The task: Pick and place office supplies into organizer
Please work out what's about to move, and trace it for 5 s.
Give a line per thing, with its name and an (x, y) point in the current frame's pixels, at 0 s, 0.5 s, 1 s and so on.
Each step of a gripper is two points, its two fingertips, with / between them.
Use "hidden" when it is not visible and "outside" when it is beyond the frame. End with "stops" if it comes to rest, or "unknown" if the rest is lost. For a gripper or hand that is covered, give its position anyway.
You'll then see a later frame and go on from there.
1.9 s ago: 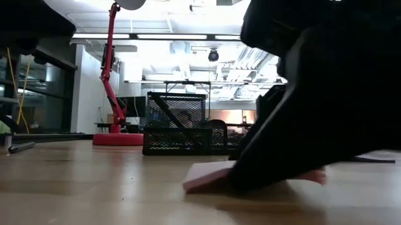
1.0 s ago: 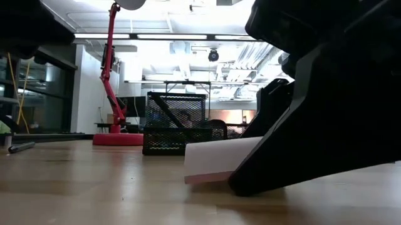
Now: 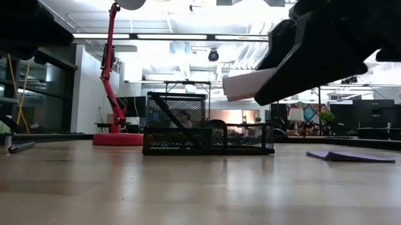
pink sticky note pad: (260, 83) (248, 87) (249, 86) (242, 90) (237, 101) (233, 109) (235, 127) (244, 146) (253, 146) (259, 147) (259, 147)
black mesh desk organizer: (204, 129) (204, 129) (204, 129) (204, 129) (204, 129) (204, 129) (204, 129) (204, 129) (213, 129) (219, 129) (219, 129)
robot's left gripper: (72, 20)/outside (71, 30)/(37, 2) (80, 29)/(51, 3) (77, 24)/outside (74, 21)/outside (71, 21)/outside (69, 21)/outside (69, 23)/outside (69, 26)/outside stops
robot's right gripper: (252, 101)/(245, 91) (241, 109)/(234, 102) (248, 82)/(244, 80) (238, 96)/(234, 95) (237, 129)/(232, 123) (229, 122)/(224, 119) (232, 126)/(225, 119) (251, 115)/(239, 115) (313, 112)/(283, 123) (320, 98)/(300, 103) (341, 75)/(319, 83)

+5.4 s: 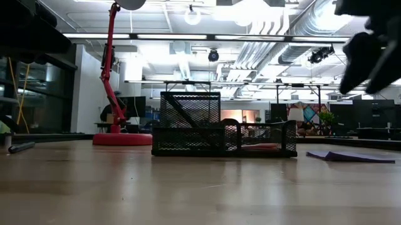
robot's left gripper: (71, 26)/outside (70, 26)/outside (71, 26)/outside (70, 26)/outside (71, 26)/outside (71, 25)/outside (72, 25)/outside (83, 22)/outside outside outside (100, 26)/(76, 14)
robot's right gripper: (364, 95)/(340, 95) (340, 92)/(325, 84) (340, 121)/(332, 114) (364, 108)/(332, 114) (348, 112)/(329, 113) (328, 98)/(312, 101) (336, 123)/(321, 121) (335, 103)/(317, 114) (348, 73)/(321, 90) (374, 95)/(335, 108) (349, 83)/(326, 104)

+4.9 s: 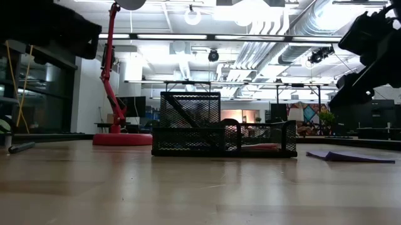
purple sticky note pad: (348, 157) (348, 157) (348, 157) (348, 157) (348, 157) (345, 156) (338, 154) (340, 158) (340, 158) (339, 158) (336, 154)
robot's left gripper: (102, 19)/(78, 6) (99, 32)/(74, 21) (99, 32)/(74, 21) (99, 32)/(74, 21) (99, 33)/(74, 22) stops
robot's right gripper: (351, 89)/(327, 107) (348, 85)/(325, 104) (345, 109)/(328, 118) (344, 132)/(326, 136) (347, 151)/(325, 150) (347, 165)/(328, 160) (338, 163)/(324, 159) (323, 142)/(312, 143) (336, 146)/(321, 145) (344, 150)/(320, 149) (337, 172)/(320, 163)

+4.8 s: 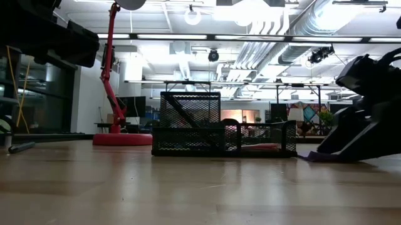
purple sticky note pad: (338, 157) (335, 151) (334, 147) (333, 134) (313, 108) (289, 109) (264, 111) (256, 122) (258, 139) (258, 144) (258, 144)
robot's right gripper: (339, 169)/(319, 160) (334, 171)/(321, 164) (341, 161)/(323, 157) (335, 137)/(312, 137) (323, 104)/(298, 110) (278, 73)/(267, 70) (249, 108)/(246, 101) (244, 125)/(243, 119) (239, 122)/(237, 114) (226, 97)/(231, 98) (264, 81)/(256, 106)

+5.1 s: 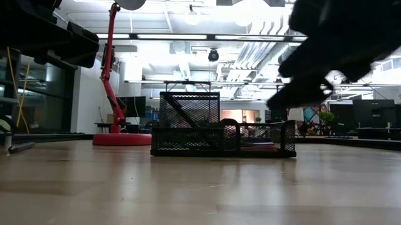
robot's right gripper: (279, 75)/(266, 107) (394, 136)/(371, 163) outside outside outside outside outside outside outside outside outside

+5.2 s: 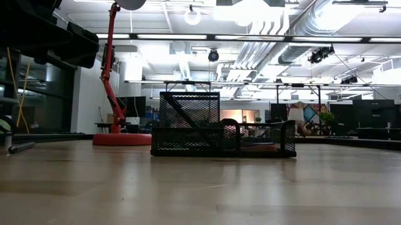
black pen: hidden hidden hidden (388, 148) (366, 137) (330, 113) (308, 86) (297, 68) (282, 31) (264, 5) (249, 19)
robot's left gripper: (98, 36)/(73, 26) (98, 36)/(73, 26) (98, 36)/(73, 26) (98, 36)/(73, 26) (98, 36)/(73, 26) (98, 36)/(73, 26) (98, 37)/(73, 26) (98, 37)/(73, 26) (101, 23)/(77, 11) outside outside
robot's right gripper: outside outside outside (400, 156)/outside (375, 138)/(378, 139) (336, 116)/(338, 116) (318, 86)/(319, 88) (308, 75)/(309, 77) (298, 26)/(300, 29) (279, 8)/(281, 9) (259, 24)/(261, 25)

